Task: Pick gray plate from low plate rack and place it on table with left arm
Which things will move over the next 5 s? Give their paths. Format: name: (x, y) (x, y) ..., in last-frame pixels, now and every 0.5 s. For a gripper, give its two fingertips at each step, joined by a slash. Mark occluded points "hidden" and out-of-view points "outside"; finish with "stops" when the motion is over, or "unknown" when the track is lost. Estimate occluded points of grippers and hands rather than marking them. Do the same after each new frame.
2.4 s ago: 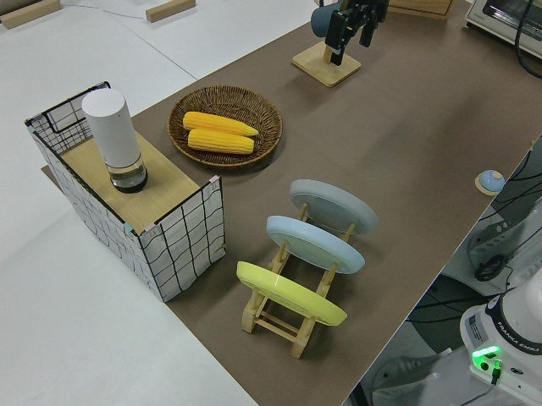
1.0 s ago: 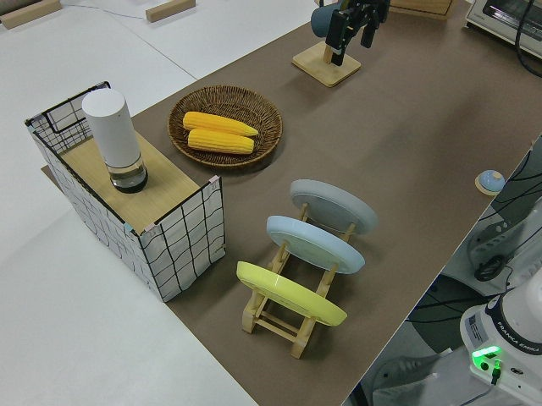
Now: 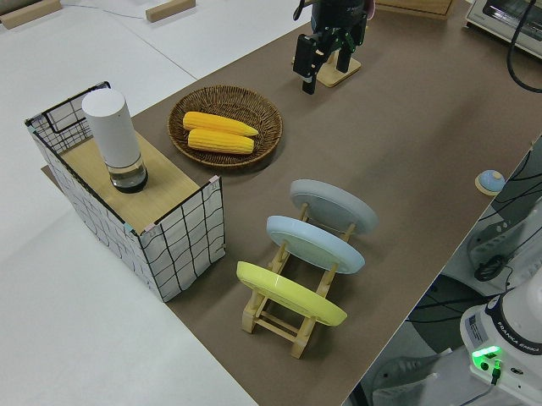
gray plate: (334, 207) (334, 207) (334, 207) (334, 207) (334, 207) (334, 207) (335, 204) (336, 201) (338, 188) (349, 154) (369, 136)
robot's left gripper: (339, 76)/(308, 96) (354, 92)/(324, 112) (359, 122)/(329, 143) (352, 151)/(322, 173) (348, 173)/(319, 194) (347, 186)/(318, 207) (337, 197)/(326, 205) (332, 198)/(329, 201) (331, 186)/(327, 188) (342, 149)/(338, 152) (363, 130)/(359, 134)

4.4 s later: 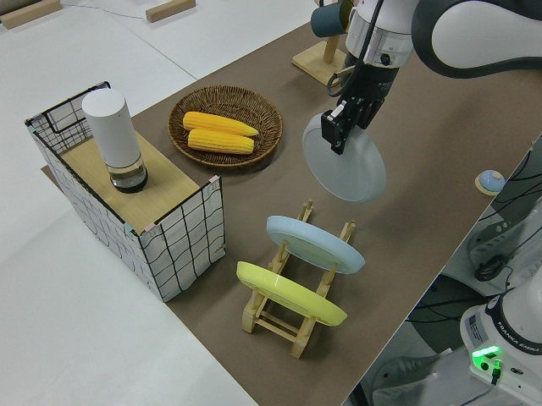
gray plate: (345, 157) (365, 140) (385, 122) (396, 126) (406, 133) hidden hidden hidden hidden hidden (397, 178)
robot's left gripper: (338, 152)/(334, 154) (358, 134)/(355, 138) (380, 118)/(377, 123) (392, 117)/(390, 122) (400, 126)/(397, 130) (398, 146)/(395, 150) (393, 167)/(390, 171) (394, 169)/(386, 177) (395, 161)/(369, 188) (377, 147)/(348, 173) (363, 93)/(333, 119)

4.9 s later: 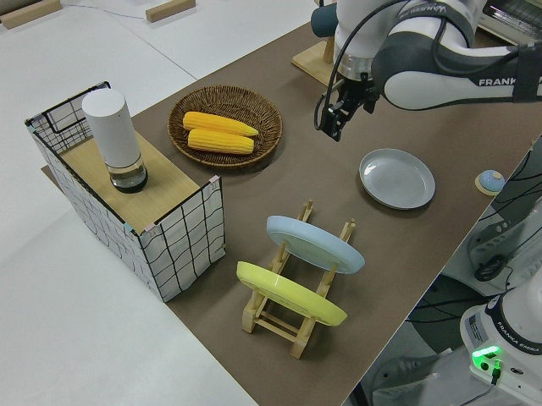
robot's left gripper: (366, 112)/(336, 138) (364, 58)/(334, 80) (372, 50)/(344, 69) (368, 60)/(340, 78) (365, 64)/(336, 82) (364, 63)/(336, 81) (373, 58)/(343, 74) (368, 54)/(335, 71) (377, 48)/(344, 64) stops

